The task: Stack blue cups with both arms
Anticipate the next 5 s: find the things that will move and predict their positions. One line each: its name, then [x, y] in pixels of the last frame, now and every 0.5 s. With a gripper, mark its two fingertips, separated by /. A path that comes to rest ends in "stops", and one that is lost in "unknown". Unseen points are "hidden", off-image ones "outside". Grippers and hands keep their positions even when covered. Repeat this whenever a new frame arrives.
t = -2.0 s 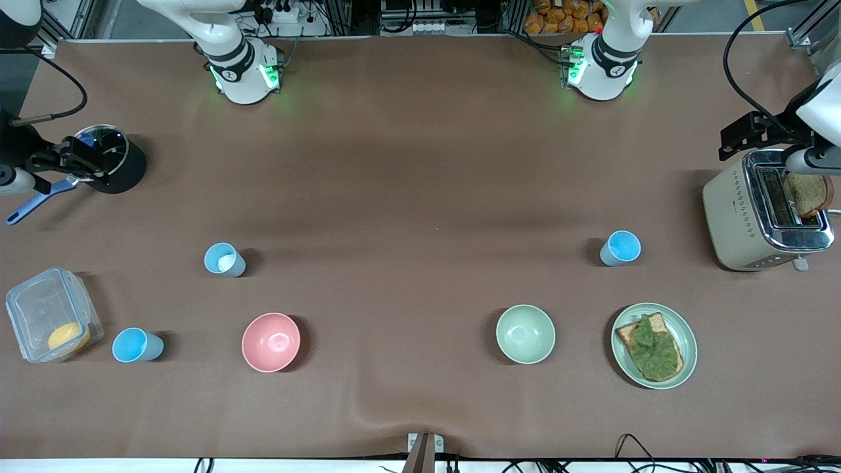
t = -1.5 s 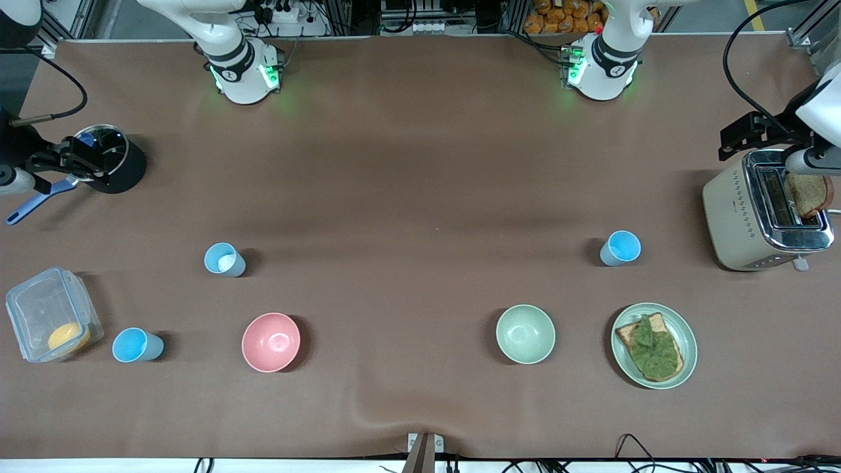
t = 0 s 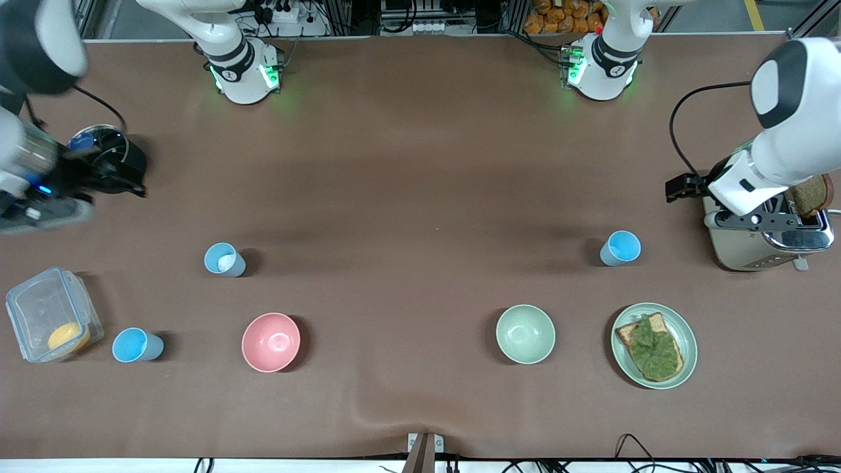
pale blue cup: [225, 260] [225, 260] [225, 260] [225, 260] [225, 260] [226, 260] hidden hidden hidden hidden [414, 218]
bright blue cup: [620, 248] [620, 248] [620, 248] [620, 248] [621, 252] [622, 261] [617, 270] [605, 268] [586, 267] [575, 268] [537, 256]
robot's left gripper: [669, 200]/[714, 202] [642, 211]/[683, 214] [619, 222]/[657, 224] [620, 247]/[656, 248] [631, 259]/[665, 259] [635, 267]/[643, 266] [637, 271]/[638, 271] [617, 269]/[619, 268] [593, 264]/[594, 263] [596, 267]/[597, 266] [555, 254]/[556, 253]
robot's right gripper: [96, 203]/[144, 194] [170, 237]/[213, 235] [204, 262]/[242, 265] [220, 260]/[253, 265] [237, 263]/[243, 264] [238, 261]/[240, 261] [332, 242]/[333, 243] [407, 223]/[408, 224] [421, 223]/[422, 224] [416, 219]/[437, 229] [361, 223]/[398, 236]

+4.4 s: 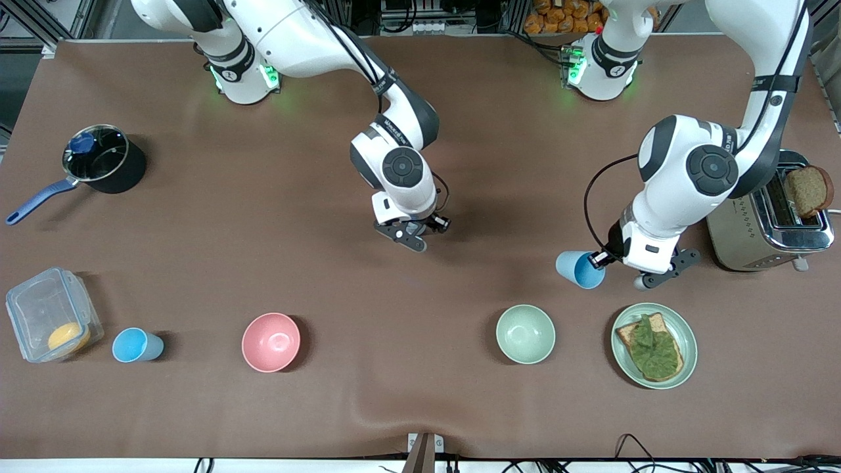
bright blue cup: [580, 269] [547, 260] [481, 233] [442, 215] [419, 206] [417, 212] stops
robot's left gripper: [597, 267]/[598, 266] [562, 257]/[564, 256] [497, 229]/[498, 228] [448, 205]/[449, 204] [430, 197]/[431, 196] [428, 202]/[429, 201] [418, 216]/[429, 209] [422, 213]/[455, 192] [532, 230]/[573, 207] [616, 198]/[667, 181] [673, 147]/[729, 141]
robot's right gripper: [417, 219]/[435, 228] [375, 220]/[411, 234] [255, 240]/[296, 250] [147, 251]/[189, 249] [103, 229]/[151, 226] [65, 195]/[117, 194] [61, 190]/[114, 188] [57, 190]/[110, 188] [57, 189]/[109, 188] [60, 188]/[112, 186] [64, 185]/[114, 183]

